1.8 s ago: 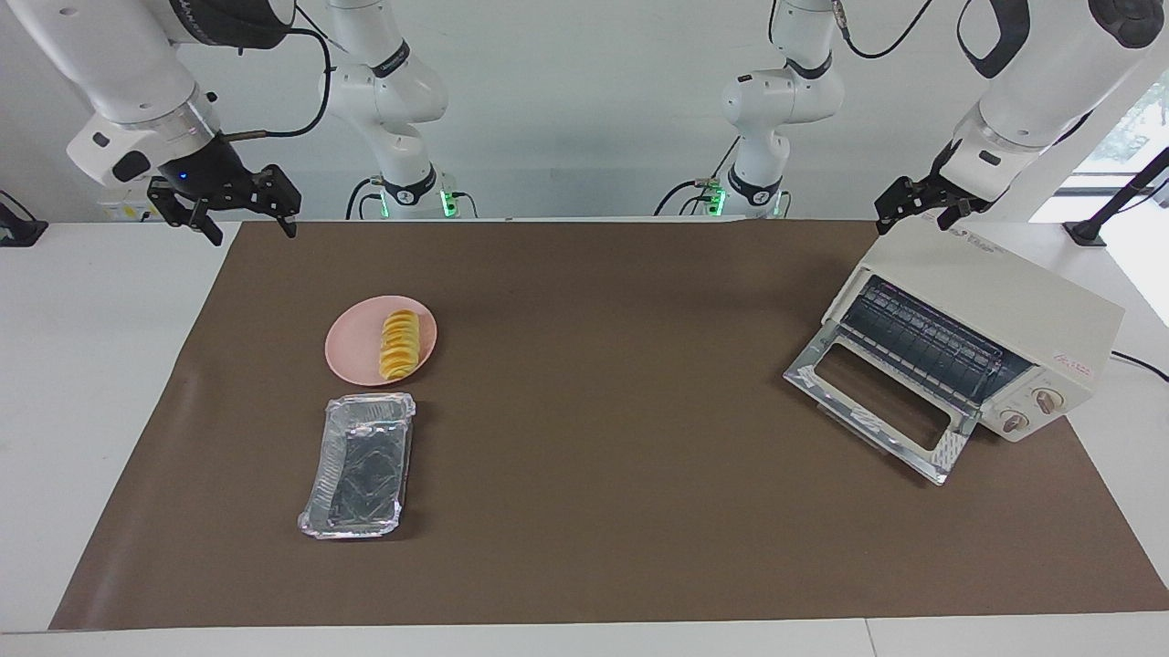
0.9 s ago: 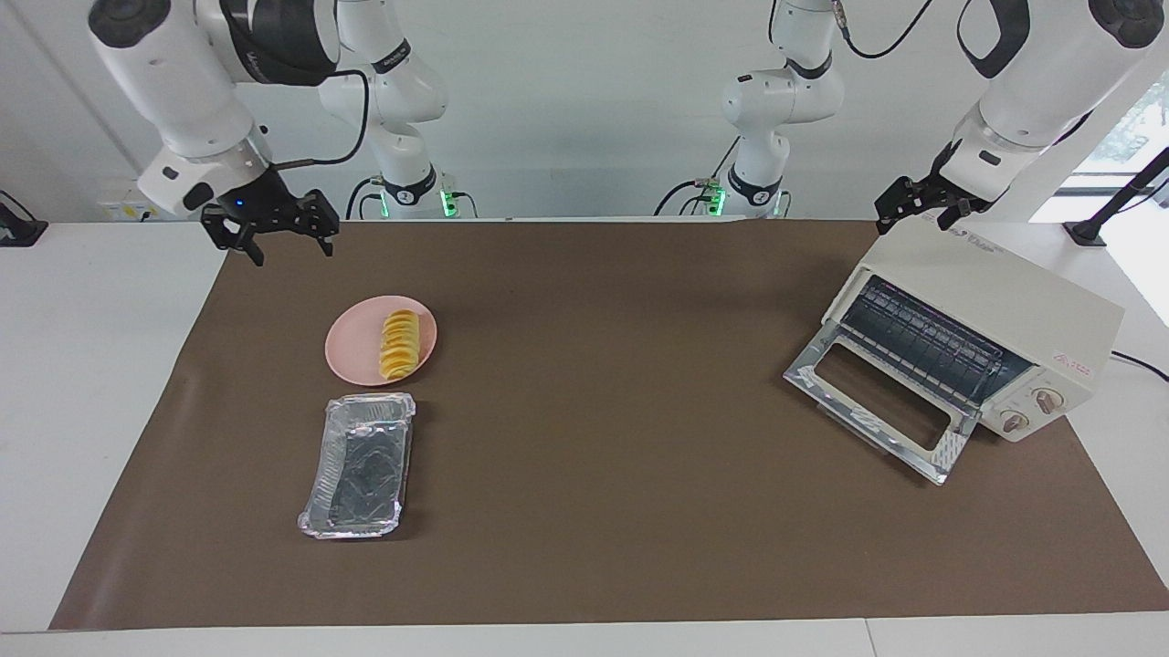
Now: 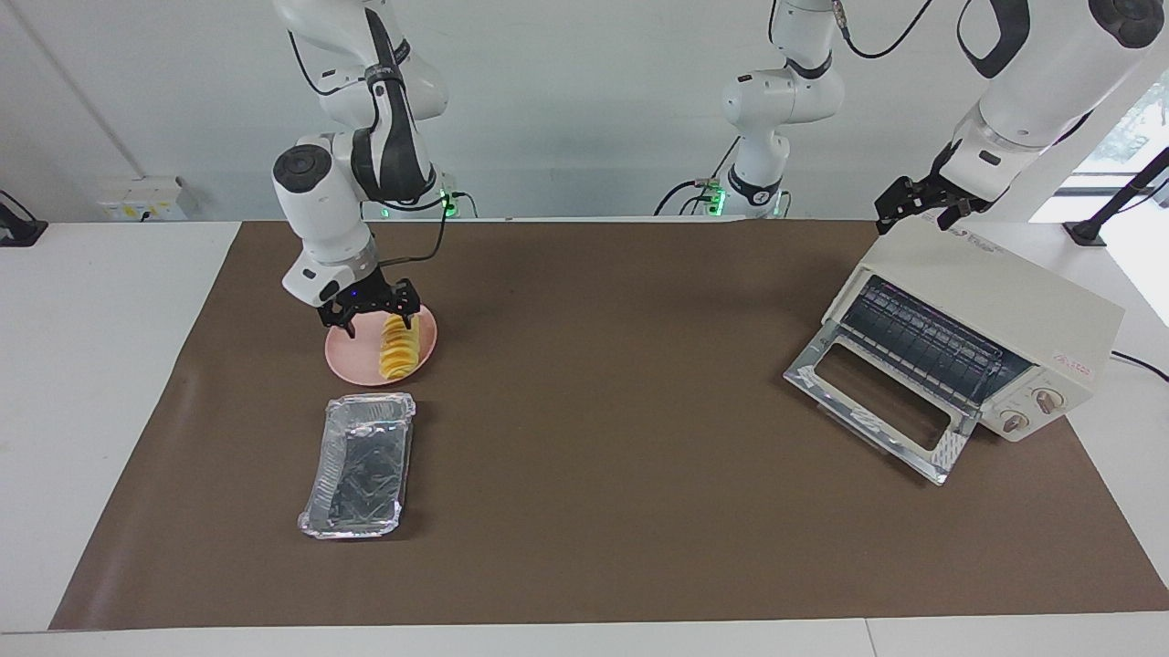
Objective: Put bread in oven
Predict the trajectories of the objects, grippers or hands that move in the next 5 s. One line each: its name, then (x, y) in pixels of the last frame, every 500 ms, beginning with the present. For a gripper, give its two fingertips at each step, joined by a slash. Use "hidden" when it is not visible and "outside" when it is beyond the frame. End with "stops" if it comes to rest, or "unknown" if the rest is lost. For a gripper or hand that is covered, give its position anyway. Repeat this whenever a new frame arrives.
yellow ridged bread loaf: (400, 345) (400, 345) (400, 345) (400, 345) (384, 346) (359, 375) (346, 441) (355, 465) (363, 469) (373, 471) (382, 473)
robot's right gripper: (358, 345)/(409, 337) (367, 359)/(416, 350) (377, 357)/(422, 348) (395, 357)/(406, 355) (381, 353)/(388, 351) (353, 384)/(361, 383) (340, 460)/(348, 458) (354, 482)/(362, 481) (355, 481)/(365, 479) (318, 461)/(373, 454) (291, 462)/(350, 452)

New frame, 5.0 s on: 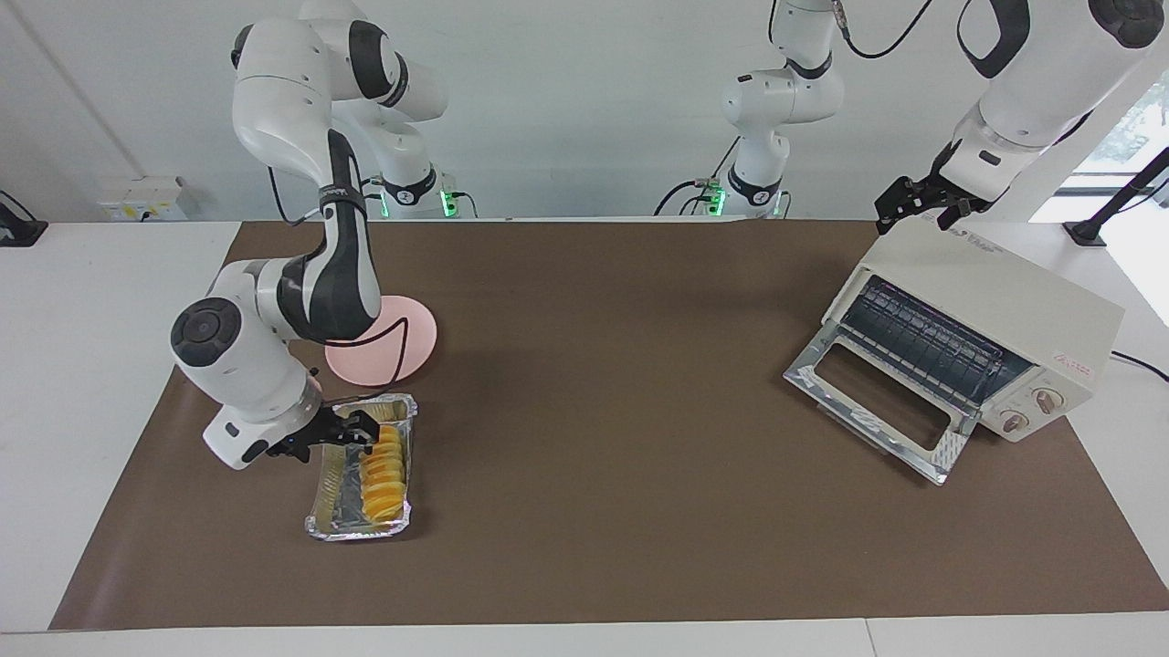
yellow ridged bread loaf: (382, 473) (382, 473) (380, 473) (378, 461) (456, 416) (587, 373) (633, 378) (648, 387) stops
aluminium foil tray: (363, 467) (363, 467) (362, 467) (365, 456) (449, 408) (588, 365) (633, 371) (646, 379) stops
robot's right gripper: (294, 460)/(353, 451) (292, 476)/(344, 466) (320, 472)/(325, 471) (323, 459)/(323, 459) (383, 412)/(384, 411) (542, 364)/(542, 363) (596, 371)/(597, 371) (605, 376)/(606, 376) (595, 372)/(627, 371) (525, 359)/(577, 364) (367, 348)/(422, 349)

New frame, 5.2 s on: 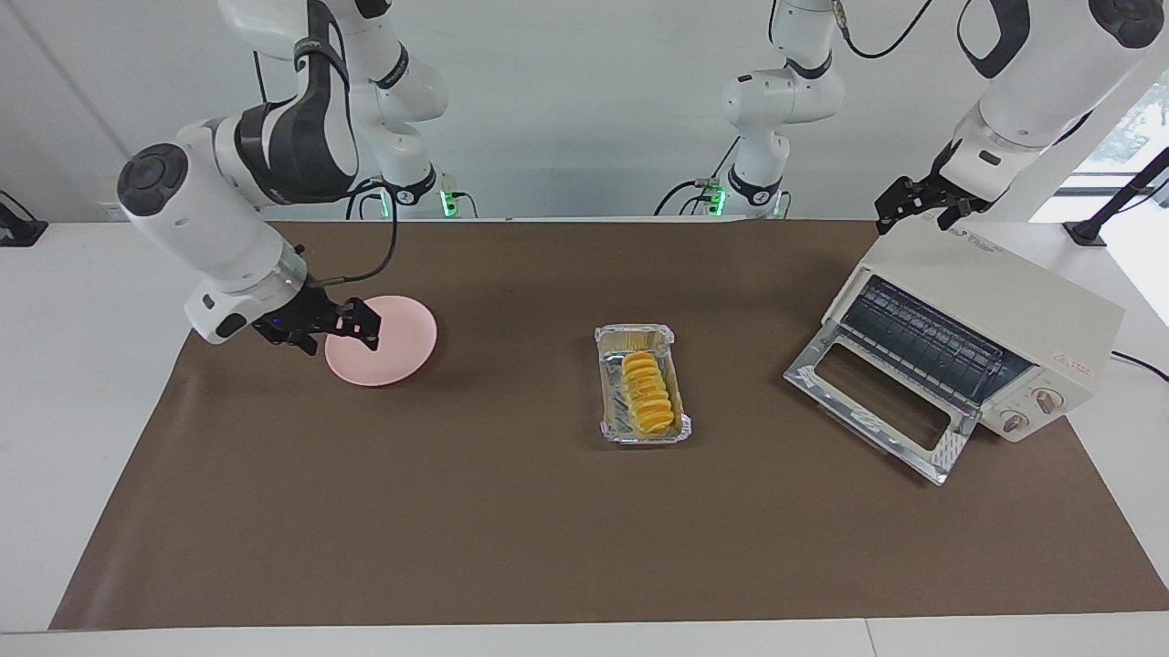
yellow ridged bread loaf: (647, 392) (647, 392) (647, 392) (647, 392) (647, 392) (647, 392) (647, 392) (647, 392) (651, 394) (661, 396) (671, 399)
aluminium foil tray: (643, 383) (643, 383) (643, 383) (643, 383) (643, 383) (643, 383) (643, 383) (643, 383) (648, 385) (658, 388) (669, 391)
robot's left gripper: (885, 230)/(943, 225) (885, 230)/(943, 225) (885, 230)/(943, 225) (885, 230)/(943, 225) (885, 230)/(943, 225) (885, 230)/(943, 225) (871, 229)/(929, 226) (673, 298)/(730, 298) (571, 367)/(621, 369) (575, 379)/(605, 379) (604, 381)/(605, 381)
robot's right gripper: (319, 349)/(376, 345) (256, 303)/(319, 295) (226, 245)/(294, 240) (217, 231)/(287, 227) (208, 225)/(278, 223) (214, 226)/(283, 223) stops

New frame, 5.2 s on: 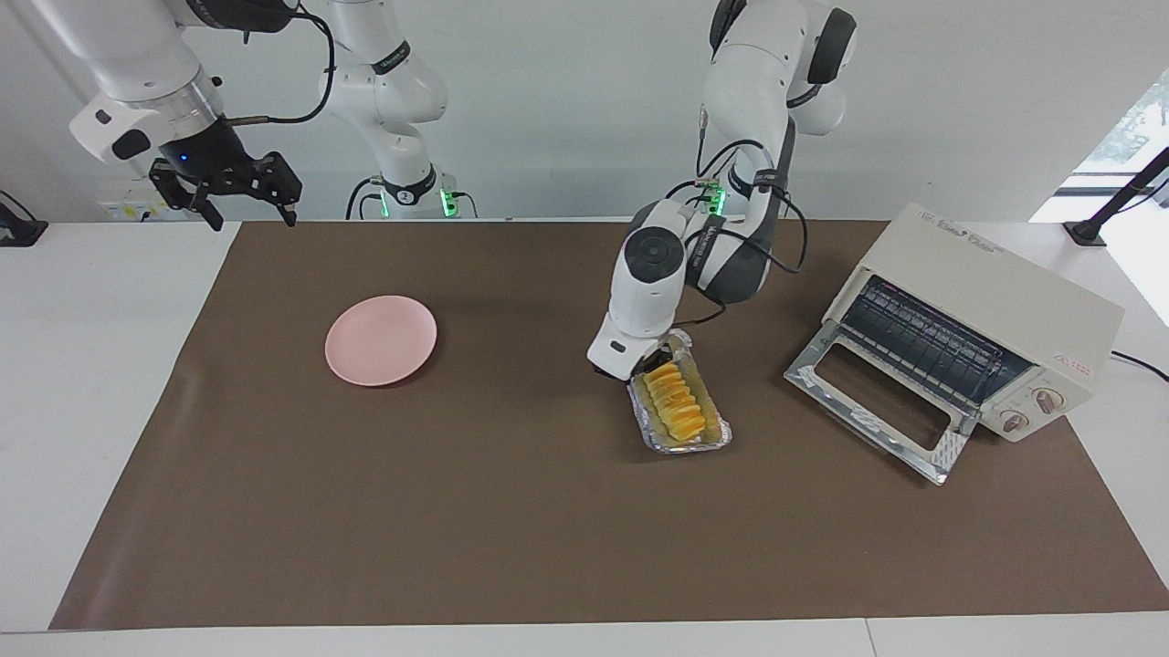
yellow ridged bread loaf: (674, 400) (834, 386) (945, 371) (930, 359) (935, 349) stops
aluminium foil tray: (672, 392) (831, 379) (941, 369) (928, 359) (935, 349) stops
robot's left gripper: (628, 383)/(628, 383) (812, 377)/(813, 376) (910, 373)/(910, 373) (888, 368)/(889, 368) (904, 357)/(904, 357) (899, 353)/(900, 351) (914, 371)/(943, 339) (918, 288)/(972, 270) (886, 234)/(942, 225) (893, 237)/(950, 230) (890, 246)/(949, 243)

